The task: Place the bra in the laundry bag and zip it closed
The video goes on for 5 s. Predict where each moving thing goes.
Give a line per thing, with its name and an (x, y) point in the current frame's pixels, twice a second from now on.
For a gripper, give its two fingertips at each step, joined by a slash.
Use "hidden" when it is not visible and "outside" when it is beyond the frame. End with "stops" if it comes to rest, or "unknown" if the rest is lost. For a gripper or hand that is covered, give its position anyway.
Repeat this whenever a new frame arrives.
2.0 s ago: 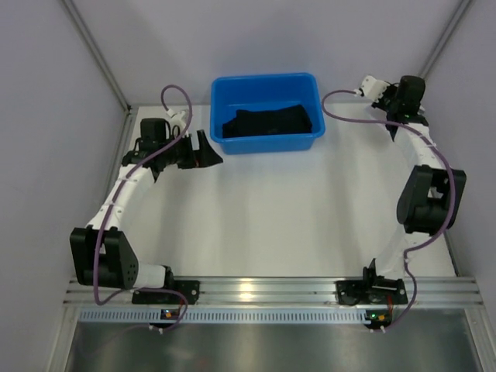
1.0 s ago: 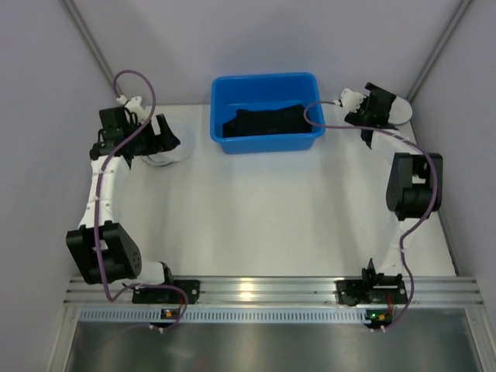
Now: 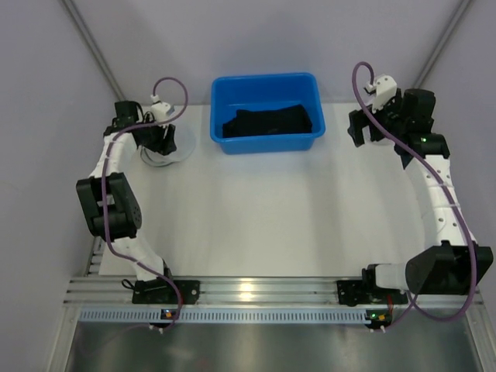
white mesh laundry bag with round lid: (167, 143) (168, 142) (168, 141) (168, 140) (181, 160) (194, 180) (208, 201) (218, 204) (228, 206) (233, 207) (245, 195)
robot's left gripper: (164, 142)/(176, 149) (180, 148)/(185, 165) (183, 151)/(183, 161) (182, 161)/(182, 161) (199, 186)/(199, 186) (215, 180)/(215, 180) (187, 187)/(187, 187) (180, 194)/(180, 194) (207, 194)/(207, 194) stops
robot's right gripper: (349, 130)/(376, 115) (355, 135)/(384, 122) (353, 137)/(379, 127) (351, 145)/(377, 133) (348, 148)/(373, 136) (341, 156)/(362, 143) (331, 176)/(343, 170) (287, 199)/(295, 195) (267, 193)/(278, 194) (270, 202)/(280, 205) (271, 209)/(272, 209)

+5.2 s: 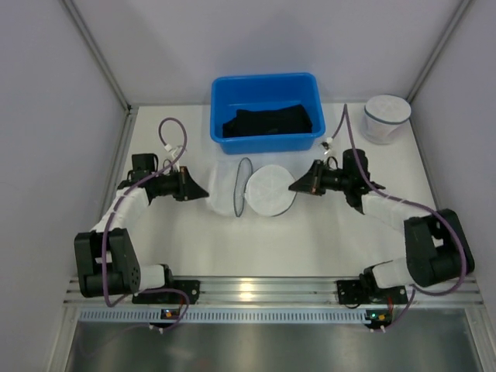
black bra: (269, 122) (269, 122) (269, 122) (269, 122) (269, 122) (268, 122) (267, 122) (268, 121) (269, 117) (270, 107) (263, 123)
white mesh laundry bag with round lid: (251, 188) (260, 193) (283, 191) (316, 184) (326, 184) stops
robot's left gripper: (208, 194)/(208, 194) (205, 193)/(211, 192) (203, 181)/(216, 183) (207, 147)/(223, 152) (221, 99)/(239, 103) (233, 116)/(252, 118) (227, 117)/(245, 118) (239, 125)/(240, 125) (245, 111)/(245, 111) (257, 86)/(257, 86) (243, 92)/(243, 92)
robot's right gripper: (288, 188)/(289, 188) (295, 194)/(295, 194) (322, 192)/(322, 192) (367, 187)/(367, 188) (373, 190)/(383, 194) (372, 184)/(392, 192) (370, 183)/(389, 190) (369, 184)/(387, 192) (367, 182)/(384, 190) (367, 181)/(383, 187) (363, 181)/(378, 186)

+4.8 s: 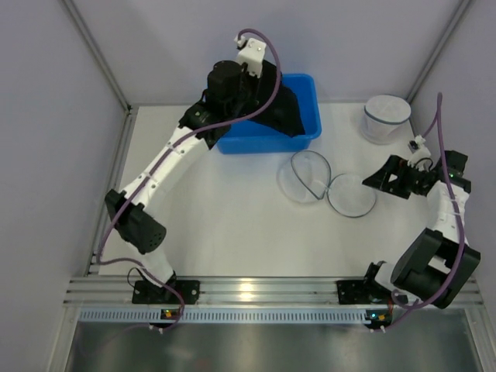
black bra: (273, 101) (241, 172) (234, 218) (229, 224) (227, 222) stops
robot's left gripper: (254, 79)/(254, 79) (224, 148)/(224, 148) (206, 195)/(206, 195) (189, 192)/(204, 200) (155, 196)/(167, 198) (158, 214)/(170, 217) (165, 218)/(165, 218) (148, 210)/(148, 210) (157, 206)/(167, 207) (163, 207)/(163, 207) (161, 196)/(161, 196)
robot's right gripper: (364, 182)/(380, 187) (351, 180)/(367, 183) (324, 184)/(341, 180) (298, 191)/(311, 187) (292, 205)/(299, 201) (293, 209)/(301, 205) stops

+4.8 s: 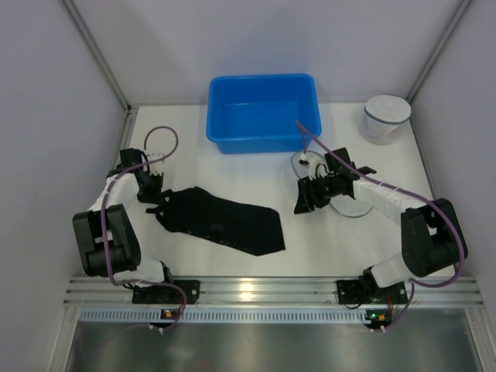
black bra: (222, 221) (226, 221) (229, 223) (231, 225) (231, 225) (225, 221) (222, 218) (222, 218) (222, 218) (218, 213) (214, 208)
robot's left gripper: (162, 203)/(162, 203) (180, 189)/(180, 189) (206, 202)/(215, 206) (205, 201)/(215, 206) (201, 196)/(212, 200) (194, 195)/(207, 198) (181, 196)/(194, 195) (178, 201)/(190, 199) (177, 209)/(184, 207) (185, 207)/(185, 207) (178, 197)/(178, 197)
robot's right gripper: (295, 212)/(302, 208) (295, 212)/(302, 208) (295, 213)/(302, 209) (289, 230)/(296, 227) (280, 243)/(282, 241) (277, 224)/(277, 224) (245, 227)/(248, 225) (247, 216)/(253, 209) (271, 224)/(278, 222) (264, 225)/(270, 223) (252, 221)/(257, 220)

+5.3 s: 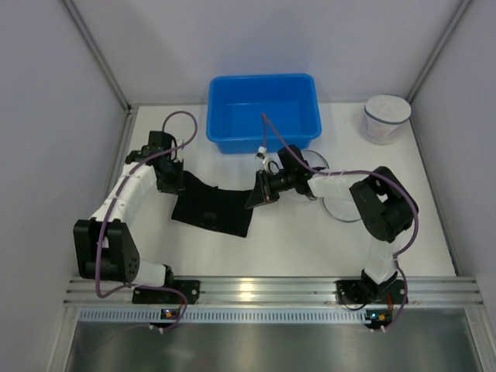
black bra: (212, 206) (213, 205) (215, 204) (217, 204) (218, 203) (212, 199) (222, 205) (229, 206) stops
robot's left gripper: (179, 194)/(179, 194) (180, 189)/(180, 189) (189, 191)/(189, 191) (193, 193)/(193, 193) (190, 193)/(190, 193) (189, 184)/(189, 184) (211, 189)/(211, 189) (236, 201)/(236, 201) (240, 204)/(249, 204) (230, 195)/(230, 195) (235, 208)/(235, 208)
robot's right gripper: (245, 207)/(247, 207) (211, 206)/(211, 206) (211, 205)/(211, 205) (207, 205)/(209, 205) (231, 196)/(235, 194) (255, 210)/(258, 209) (251, 214)/(253, 213) (250, 213)/(251, 213) (250, 211)/(254, 211) (246, 209)/(259, 211) (239, 210)/(252, 215)

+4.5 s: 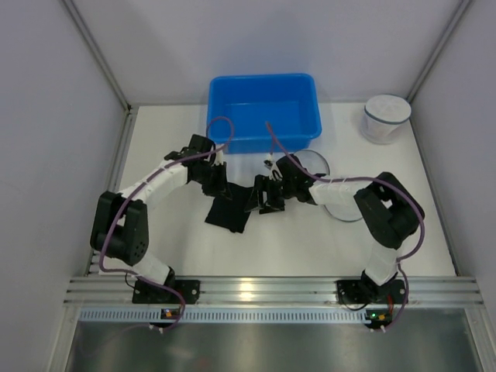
black bra: (230, 208) (231, 208) (232, 207) (229, 205) (230, 203) (231, 203) (231, 203) (229, 205) (220, 208) (217, 207) (232, 198)
robot's left gripper: (231, 198)/(231, 198) (235, 209)/(235, 209) (232, 206)/(238, 205) (206, 185)/(225, 195) (232, 206)/(245, 227) (225, 202)/(234, 218) (225, 201)/(234, 217) (227, 211)/(227, 211) (219, 220)/(219, 220) (213, 207)/(214, 207) (223, 201)/(223, 201)
robot's right gripper: (246, 210)/(259, 212) (239, 210)/(251, 215) (247, 213)/(247, 213) (241, 205)/(241, 206) (236, 203)/(237, 203) (238, 206)/(238, 206) (237, 206)/(237, 206) (236, 206)/(237, 207) (230, 184)/(246, 195) (231, 164)/(245, 173) (282, 149)/(296, 150)

